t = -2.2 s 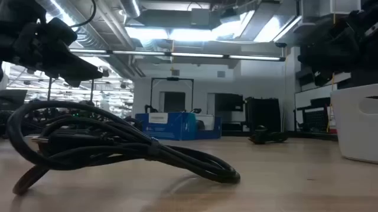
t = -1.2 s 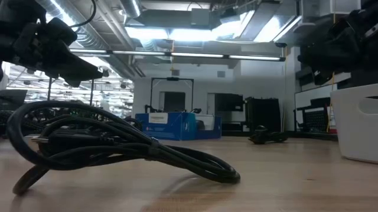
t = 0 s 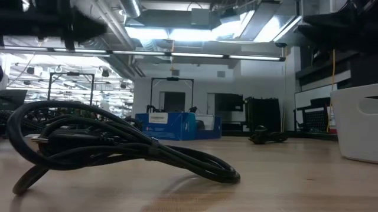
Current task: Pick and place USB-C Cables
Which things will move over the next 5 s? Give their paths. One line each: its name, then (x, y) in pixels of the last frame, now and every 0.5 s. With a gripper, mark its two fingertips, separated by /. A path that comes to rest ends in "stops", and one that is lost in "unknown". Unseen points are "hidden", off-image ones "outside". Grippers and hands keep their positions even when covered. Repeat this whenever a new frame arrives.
coiled white cable: hidden hidden hidden hidden hidden hidden hidden hidden (186, 57) (263, 22) (291, 11)
robot's left gripper: (108, 26)/(109, 22) (100, 34)/(104, 34) (89, 86)/(93, 88) (83, 116)/(85, 117) (79, 127)/(81, 130) (79, 125)/(82, 128) (83, 132)/(85, 135) (106, 116)/(107, 116) (194, 44)/(194, 44) (277, 21)/(277, 20) outside
robot's right gripper: (308, 16)/(301, 25) (308, 15)/(302, 23) (307, 19)/(301, 28) (306, 24)/(300, 32) (306, 26)/(300, 34) (305, 31)/(299, 39) (309, 29)/(302, 37) (309, 29)/(302, 37) (296, 33)/(294, 41) (303, 15)/(299, 23) outside/(325, 2)

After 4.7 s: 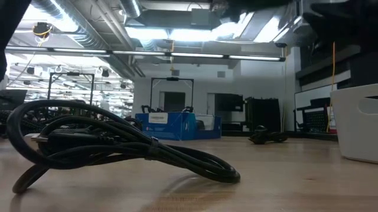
coiled white cable: (289, 13) (292, 10) (294, 9) (294, 8) (299, 9) (308, 10) (310, 10) (309, 8) (316, 9) (330, 13) (346, 17)
robot's left gripper: outside outside outside outside outside outside outside outside (281, 7)/(287, 1) (246, 21)/(251, 18) (237, 32)/(242, 30)
robot's right gripper: (316, 3)/(308, 11) outside/(328, 2) outside/(327, 2) outside/(313, 9) outside/(306, 16) (324, 7)/(300, 22) (317, 12)/(301, 24) (308, 14)/(308, 14) (317, 7)/(316, 8) (349, 40)/(348, 41) outside

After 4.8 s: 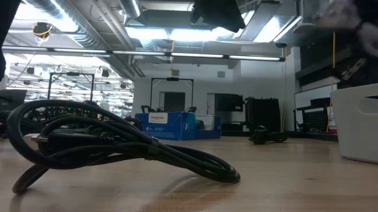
coiled white cable: (338, 15) (358, 20) hidden hidden hidden hidden hidden hidden hidden hidden hidden
robot's left gripper: (239, 31)/(244, 29) (231, 39)/(235, 38) (224, 46)/(228, 45) (223, 47)/(227, 47) (223, 47)/(227, 46) (220, 49)/(224, 49) (181, 49)/(180, 50) (127, 61)/(124, 59) (106, 71)/(105, 69) (117, 74)/(116, 72) (120, 72)/(118, 72)
robot's right gripper: outside outside outside outside outside outside outside (328, 30)/(324, 35) (298, 19)/(295, 23) (286, 20)/(283, 24) (269, 29)/(268, 33)

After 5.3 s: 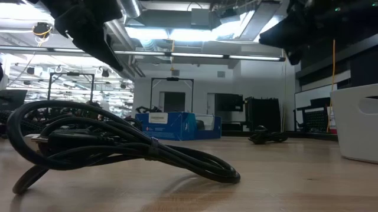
small bundled black cable: (268, 137) (268, 137) (268, 137) (268, 137) (268, 137) (268, 137) (268, 137) (268, 137) (270, 136) (272, 135) (292, 100)
robot's right gripper: (261, 35)/(260, 40) (251, 38)/(250, 41) outside (270, 25)/(266, 29) (266, 43)/(263, 47) (257, 81)/(255, 85) (262, 110)/(259, 110) (273, 136)/(268, 133) (272, 145)/(267, 141) (271, 140)/(271, 140) (286, 96)/(285, 96)

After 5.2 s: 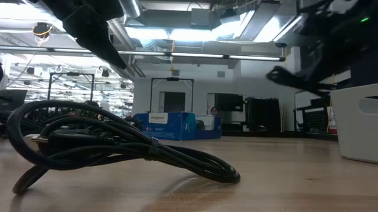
small bundled black cable: (301, 82) (348, 65) hidden hidden hidden hidden hidden hidden hidden hidden hidden
robot's left gripper: (127, 67)/(125, 67) (127, 67)/(125, 66) (127, 67)/(125, 66) (127, 67)/(125, 66) (127, 67)/(125, 66) (128, 67)/(126, 67) (142, 52)/(141, 50) (115, 15)/(107, 3) outside outside outside
robot's right gripper: (311, 86)/(310, 86) (373, 75)/(369, 77) outside outside (318, 33)/(314, 37) (296, 32)/(299, 37) (293, 39)/(296, 44) (294, 43)/(297, 48) (296, 47)/(298, 51) (297, 50)/(299, 54) (300, 56)/(302, 59)

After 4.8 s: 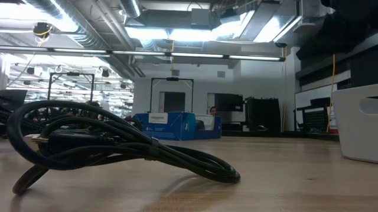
bundled white cable: hidden hidden hidden hidden (53, 35) (190, 34) (219, 32) (248, 31) (274, 26) (286, 9) (285, 4)
looped black cable: (97, 125) (97, 125) (103, 127) (113, 128) (133, 129) (141, 129) stops
robot's left gripper: outside outside outside outside (7, 53)/(7, 53) (219, 27)/(219, 27) (273, 28)/(273, 28) (272, 24)/(272, 24) (273, 16)/(273, 16) outside outside
robot's right gripper: (300, 55)/(301, 58) (300, 56)/(302, 59) (300, 56)/(302, 59) (301, 56)/(302, 59) (300, 56)/(302, 59) (303, 58)/(304, 62) (307, 40)/(302, 47) (296, 13)/(291, 22) outside/(281, 10) (284, 4)/(277, 15) (282, 12)/(280, 14)

